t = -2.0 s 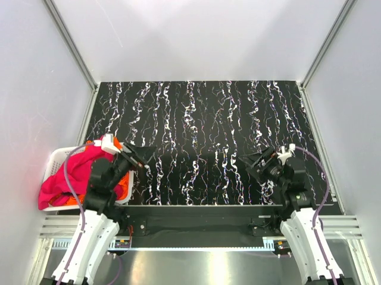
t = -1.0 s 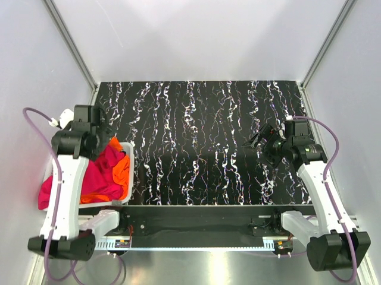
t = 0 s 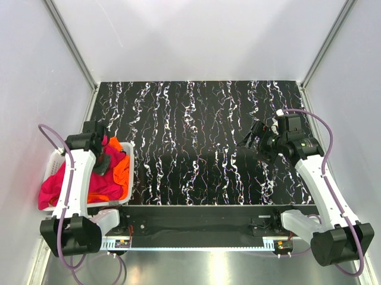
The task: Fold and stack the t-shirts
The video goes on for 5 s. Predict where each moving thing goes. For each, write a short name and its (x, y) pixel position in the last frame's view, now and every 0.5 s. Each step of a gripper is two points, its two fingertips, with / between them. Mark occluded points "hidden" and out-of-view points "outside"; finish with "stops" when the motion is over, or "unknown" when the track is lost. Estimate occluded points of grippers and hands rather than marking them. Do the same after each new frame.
red t-shirt: (83, 175) (88, 148) (125, 114) (212, 138) (217, 156) (217, 158) (217, 158) (217, 158) (220, 150) (225, 138) (271, 117)
robot's left gripper: (103, 173)/(103, 173) (82, 119)/(82, 119) (95, 14)/(95, 14) (220, 71)/(220, 71) (190, 130)/(199, 127) (190, 163)/(198, 163) (216, 166)/(225, 169) (213, 169)/(219, 171) (214, 166)/(214, 166) (227, 108)/(227, 108) (272, 91)/(272, 91)
robot's right gripper: (238, 146)/(253, 156) (235, 142)/(250, 151) (235, 141)/(251, 149) (238, 138)/(254, 146) (236, 148)/(251, 155) (231, 157)/(237, 160) (234, 165)/(241, 168) (233, 165)/(240, 167) (238, 163)/(238, 163) (260, 99)/(260, 99) (341, 35)/(341, 35)

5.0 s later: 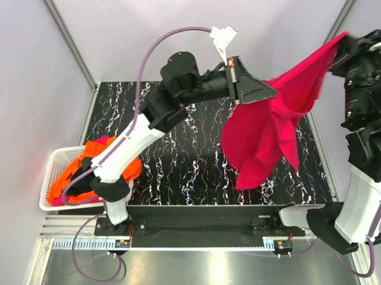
red t-shirt: (274, 116) (250, 102) (222, 131) (210, 144) (210, 144) (210, 144) (211, 132) (215, 110) (217, 104) (218, 135) (212, 121)
robot's left gripper: (275, 90)/(275, 90) (193, 85)/(193, 85) (160, 147)/(164, 144) (157, 128)/(171, 125) (186, 126)/(200, 130) (183, 122)/(193, 125) (181, 107)/(181, 107) (147, 58)/(147, 58) (129, 59)/(129, 59) (155, 90)/(155, 90) (166, 86)/(168, 86)
robot's right gripper: (347, 31)/(347, 31) (243, 40)/(243, 40) (194, 107)/(196, 107) (223, 112)/(233, 115) (252, 128)/(264, 134) (254, 132)/(262, 136) (267, 121)/(267, 121) (303, 80)/(303, 80) (350, 66)/(350, 66) (285, 85)/(285, 85) (274, 88)/(275, 88)

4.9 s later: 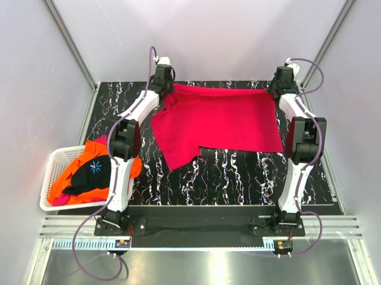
red t-shirt: (212, 121) (213, 122) (213, 122) (213, 122) (213, 122) (213, 122) (214, 121) (216, 120) (217, 119) (217, 104) (219, 95)
robot's left gripper: (166, 87)/(167, 87) (153, 94)/(164, 91) (164, 151)/(171, 148) (167, 164)/(172, 161) (168, 167)/(173, 165) (172, 166)/(172, 166) (169, 153)/(169, 153) (169, 147)/(169, 147) (170, 140)/(170, 140) (161, 93)/(161, 93) (150, 42)/(150, 42)
robot's right gripper: (274, 89)/(274, 89) (274, 83)/(285, 89) (259, 130)/(271, 139) (260, 134)/(272, 142) (260, 132)/(272, 141) (264, 133)/(274, 142) (282, 146)/(287, 152) (280, 150)/(285, 156) (280, 149)/(281, 149) (290, 121)/(290, 121) (327, 73)/(327, 73)

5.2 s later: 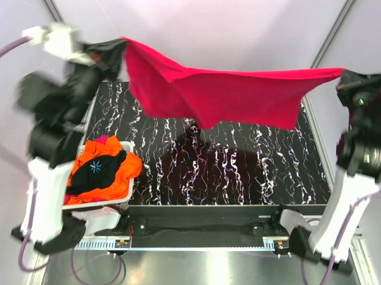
red t-shirt: (220, 93) (208, 135) (227, 160) (229, 145) (229, 142) (230, 144) (230, 148) (230, 151) stops
robot's left gripper: (124, 38)/(124, 38) (105, 33)/(105, 33) (177, 87)/(177, 87) (183, 91)/(183, 91) (184, 92)/(184, 92) (185, 108)/(185, 108) (183, 112)/(183, 112) (181, 126)/(181, 126) (180, 134)/(180, 134) (180, 135)/(180, 135) (180, 137)/(180, 137)
robot's right gripper: (347, 71)/(347, 71) (351, 87)/(351, 87) (303, 115)/(303, 115) (296, 108)/(296, 108) (298, 105)/(298, 105) (296, 112)/(296, 112) (300, 114)/(300, 114) (299, 120)/(299, 120) (300, 124)/(300, 124) (299, 129)/(299, 129) (300, 130)/(300, 130)

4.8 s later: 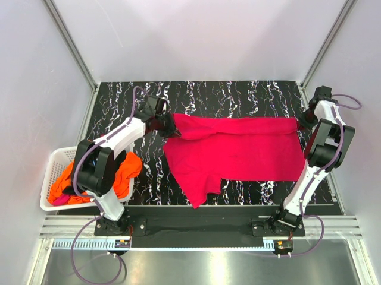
robot's left gripper: (180, 135)/(180, 135) (180, 138)/(180, 138) (187, 122)/(187, 122) (187, 120)/(187, 120) (187, 115)/(187, 115) (188, 113)/(188, 113) (188, 116)/(188, 116) (188, 117)/(188, 117) (186, 126)/(186, 126) (184, 136)/(184, 136) (182, 142)/(182, 142)
robot's right gripper: (300, 130)/(300, 130) (298, 125)/(302, 129) (230, 120)/(237, 125) (207, 135)/(209, 138) (204, 136)/(207, 140) (204, 137)/(207, 141) (206, 135)/(208, 137) (205, 133)/(206, 134) (205, 138)/(205, 138) (209, 138)/(209, 138) (209, 141)/(209, 141)

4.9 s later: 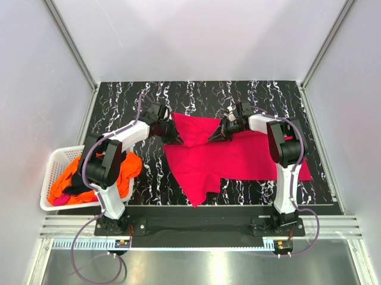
red t-shirt: (230, 151) (230, 152) (230, 152) (230, 152) (230, 152) (229, 152) (228, 151) (227, 151) (225, 146) (224, 139) (224, 137)
robot's left gripper: (183, 142)/(183, 142) (183, 147)/(183, 147) (181, 154)/(182, 154) (168, 117)/(178, 114) (171, 119)/(179, 115) (172, 116)/(173, 116) (169, 119)/(169, 119) (167, 117)/(167, 117) (164, 115)/(164, 115) (164, 104)/(166, 103) (149, 109)/(158, 105)
robot's right gripper: (209, 141)/(209, 141) (213, 145)/(213, 145) (214, 147)/(214, 147) (227, 128)/(232, 133) (263, 110)/(268, 117) (273, 115)/(277, 120) (283, 117)/(285, 118) (284, 118)/(284, 118) (284, 116)/(284, 116) (281, 105)/(281, 105) (286, 96)/(293, 103)

